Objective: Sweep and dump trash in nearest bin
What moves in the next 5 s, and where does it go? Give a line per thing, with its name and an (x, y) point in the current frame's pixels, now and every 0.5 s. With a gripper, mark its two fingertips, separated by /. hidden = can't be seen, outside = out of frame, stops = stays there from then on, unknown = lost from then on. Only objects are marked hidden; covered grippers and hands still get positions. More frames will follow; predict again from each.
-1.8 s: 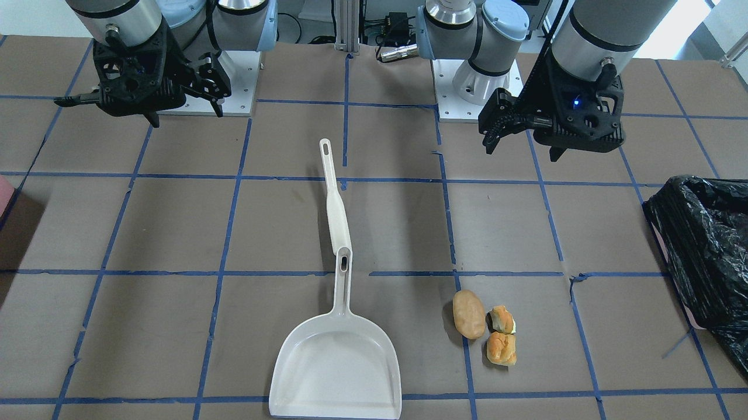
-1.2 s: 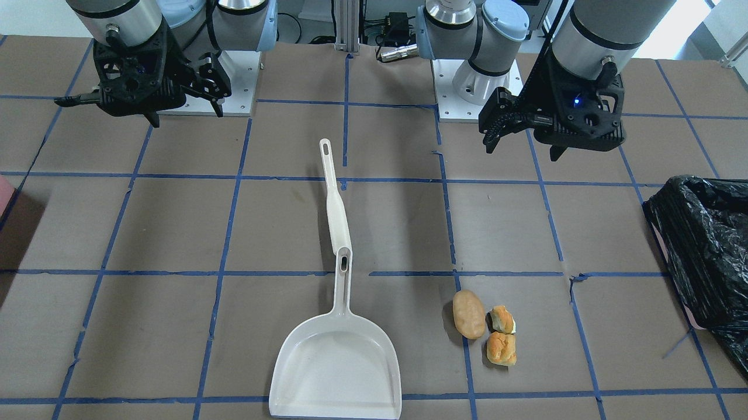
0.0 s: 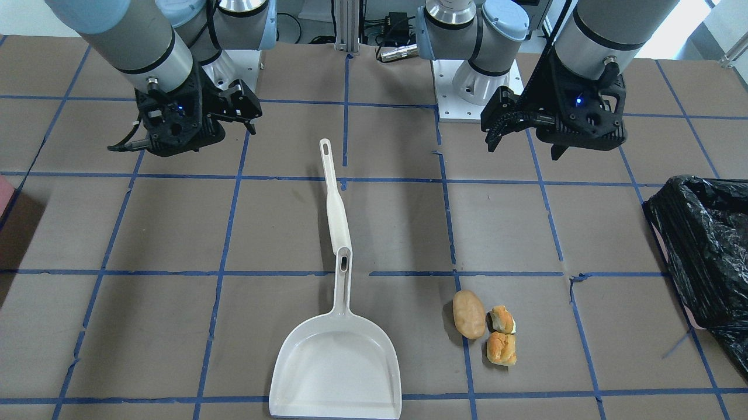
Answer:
white hand brush: (334, 201) (334, 201) (334, 201) (334, 201) (334, 201) (334, 201) (332, 201) (327, 203) (321, 204) (276, 194) (233, 184)
robot's left gripper: (548, 157)/(490, 149) (546, 158)/(489, 150) (540, 166)/(484, 158) (511, 197)/(460, 187) (488, 215)/(439, 202) (475, 227)/(427, 212) (474, 233)/(426, 218) (454, 266)/(407, 250) (403, 294)/(356, 280) (375, 292)/(329, 280) (359, 282)/(313, 271)
robot's right gripper: (252, 131)/(199, 146) (311, 126)/(265, 138) (336, 135)/(296, 145) (338, 151)/(300, 161) (339, 161)/(304, 170) (341, 161)/(311, 169) (335, 163)/(318, 168) (330, 163)/(319, 166) (316, 156)/(304, 158) (281, 140)/(269, 140) (266, 144)/(255, 139)

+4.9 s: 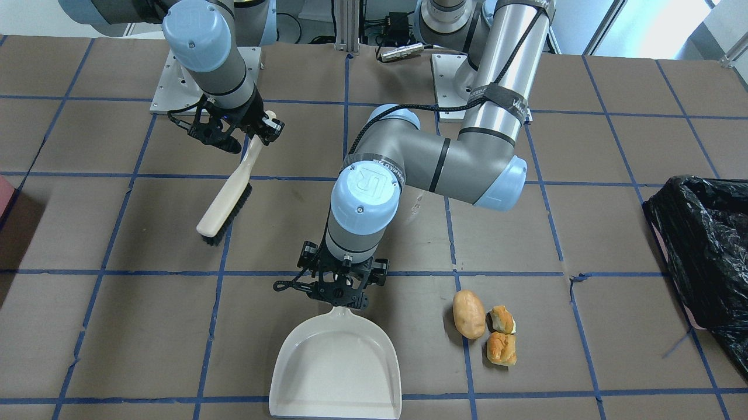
white hand brush: (235, 184) (221, 183) (207, 182) (196, 183) (191, 186) (191, 191) (194, 194) (213, 197) (260, 201) (321, 201) (357, 217)
white dustpan: (337, 354) (337, 354) (337, 354) (332, 357) (356, 353) (419, 339) (475, 314) (530, 287) (578, 282) (589, 296) (579, 307)
robot's left gripper: (361, 284)/(316, 273) (355, 268)/(312, 257) (358, 271)/(318, 263) (345, 273)/(329, 270) (376, 281)/(359, 279) (452, 259)/(434, 254) (523, 229)/(506, 220) (600, 221)/(585, 208) (667, 249)/(656, 234) (678, 277)/(670, 262) (665, 299)/(657, 283)
robot's right gripper: (267, 143)/(256, 138) (249, 147)/(240, 140) (244, 148)/(234, 141) (235, 143)/(224, 136) (232, 141)/(221, 133) (234, 144)/(223, 136) (234, 144)/(223, 137) (241, 147)/(230, 140) (291, 150)/(280, 143) (353, 151)/(343, 145) (401, 165)/(392, 159)

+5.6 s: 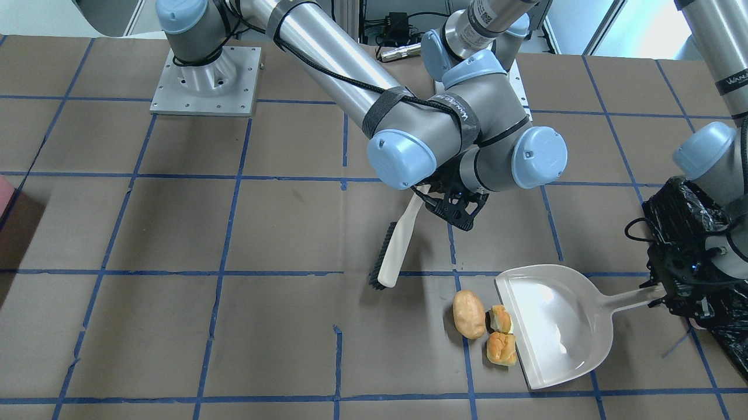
white hand brush: (402, 238) (405, 246) (412, 255) (421, 266) (431, 283) (442, 296) (460, 299) (493, 299) (520, 297) (531, 292) (527, 286)
brown potato: (469, 314) (469, 314) (469, 314) (469, 314) (469, 314) (471, 314) (484, 313) (515, 307) (540, 301) (549, 296) (542, 292)
small bread piece: (499, 320) (498, 320) (498, 320) (498, 320) (498, 320) (498, 320) (507, 318) (539, 312) (564, 307) (570, 305) (564, 306)
larger bread piece: (501, 349) (501, 349) (501, 349) (501, 349) (501, 349) (501, 349) (501, 349) hidden hidden (540, 346) (536, 341)
robot's right gripper: (426, 188)/(417, 182) (428, 199)/(419, 194) (429, 200)/(419, 194) (437, 211)/(427, 206) (448, 237)/(438, 233) (454, 244)/(443, 240) (465, 248)/(453, 246) (491, 247)/(479, 248) (502, 248)/(490, 251) (507, 243)/(496, 249) (500, 240)/(489, 246)

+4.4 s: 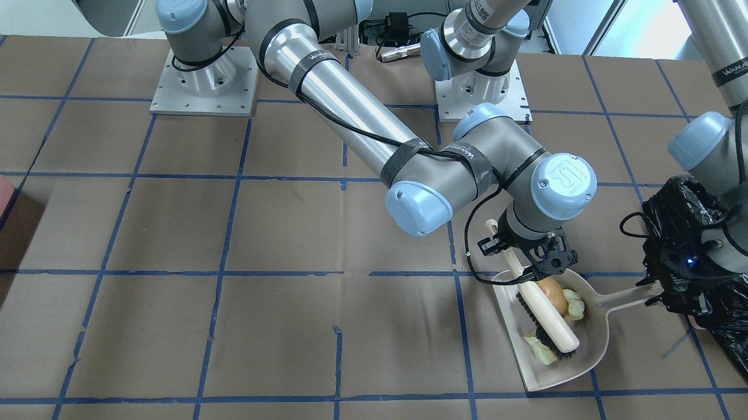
white hand brush: (532, 293) (528, 287) (523, 285) (502, 284) (443, 268) (397, 258) (376, 262) (355, 267) (362, 278) (388, 294) (415, 310)
white dustpan: (562, 324) (555, 324) (549, 323) (546, 323) (544, 324) (542, 324) (542, 324) (542, 324) (541, 323) (538, 322) (535, 320)
brown potato: (550, 296) (543, 293) (525, 294) (480, 303) (413, 309) (367, 314) (364, 314) (360, 315) (377, 320) (408, 328) (440, 337)
small bread piece: (572, 304) (565, 306) (558, 307) (551, 307) (547, 307) (545, 307) (545, 307) (545, 307) (543, 306) (540, 305) (537, 304)
larger bread piece: (541, 348) (537, 342) (533, 339) (529, 340) (529, 340) (529, 341) (529, 341) (529, 341) (527, 340) (524, 338) (520, 337)
robot's left gripper: (646, 303)/(639, 287) (638, 304)/(630, 288) (629, 306)/(622, 290) (626, 306)/(618, 291) (618, 303)/(610, 288) (618, 303)/(610, 288) (618, 303)/(610, 288) (619, 303)/(611, 288) (620, 302)/(611, 287) (616, 301)/(608, 286) (608, 300)/(601, 285)
robot's right gripper: (506, 245)/(495, 250) (503, 242)/(492, 247) (495, 236)/(485, 241) (475, 235)/(463, 241) (433, 211)/(421, 215) (399, 198)/(386, 195) (377, 205)/(365, 198) (375, 214)/(365, 206) (391, 230)/(381, 224) (406, 251)/(395, 246) (424, 259)/(412, 256)

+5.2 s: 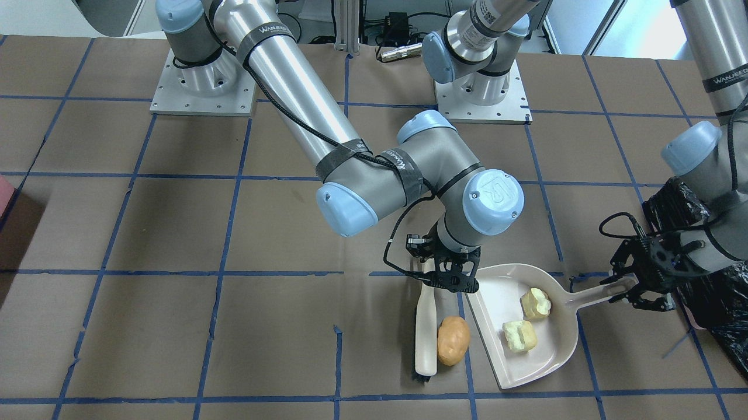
white hand brush: (427, 317) (450, 317) (467, 315) (473, 312) (469, 308) (448, 305) (422, 299) (406, 279) (390, 260) (376, 244) (361, 227)
white dustpan: (534, 320) (534, 320) (533, 320) (531, 323) (527, 325) (524, 326) (523, 327) (525, 330) (542, 329) (594, 320) (647, 312)
brown potato: (453, 341) (485, 354) (511, 360) (523, 353) (526, 351) (522, 356) (519, 363) (524, 364) (546, 361) (608, 352) (670, 343)
small bread piece: (535, 303) (535, 303) (533, 301) (527, 296) (522, 295) (519, 296) (518, 298) (518, 300) (533, 298) (577, 288) (621, 279)
larger bread piece: (519, 336) (521, 335) (521, 330) (517, 319) (512, 317) (509, 319) (508, 321) (510, 324) (528, 323) (579, 315) (630, 308)
robot's left gripper: (608, 300)/(600, 285) (608, 300)/(600, 285) (609, 300)/(601, 285) (607, 300)/(599, 285) (600, 301)/(593, 286) (598, 302)/(590, 288) (597, 303)/(589, 288) (598, 304)/(589, 289) (604, 302)/(594, 288) (644, 296)/(631, 283) (690, 272)/(674, 259)
robot's right gripper: (434, 261)/(422, 259) (446, 265)/(435, 265) (454, 272)/(443, 274) (453, 272)/(442, 277) (445, 262)/(435, 267) (420, 260)/(410, 264) (403, 254)/(393, 258) (393, 242)/(383, 246) (385, 198)/(373, 197) (369, 170)/(358, 168) (362, 169)/(351, 168)

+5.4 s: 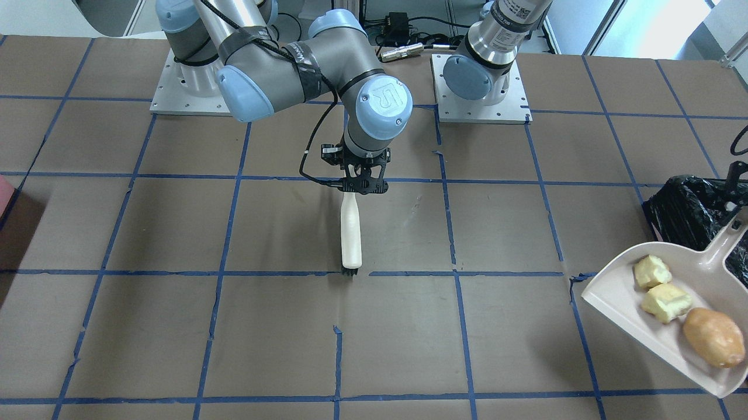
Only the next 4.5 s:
white dustpan: (684, 306) (713, 258) (741, 213) (736, 202) (731, 191) (732, 186) (736, 187) (738, 198) hidden hidden
brown potato: (714, 337) hidden hidden hidden (733, 234) hidden hidden hidden hidden hidden
small bread piece: (652, 272) hidden hidden hidden (737, 171) (741, 169) (746, 166) hidden hidden hidden
larger bread piece: (666, 302) hidden hidden hidden (722, 199) (727, 196) (732, 197) (722, 219) (723, 231) (725, 241)
robot's left gripper: (735, 242)/(716, 230) outside outside outside outside outside outside outside outside outside
robot's right gripper: (354, 167)/(342, 166) (350, 168)/(339, 168) (359, 176)/(335, 175) (371, 182)/(331, 180) (360, 203)/(314, 204) (284, 218)/(228, 223) (221, 195)/(158, 200) (223, 146)/(162, 153) (221, 143)/(160, 149) (218, 141)/(156, 147)

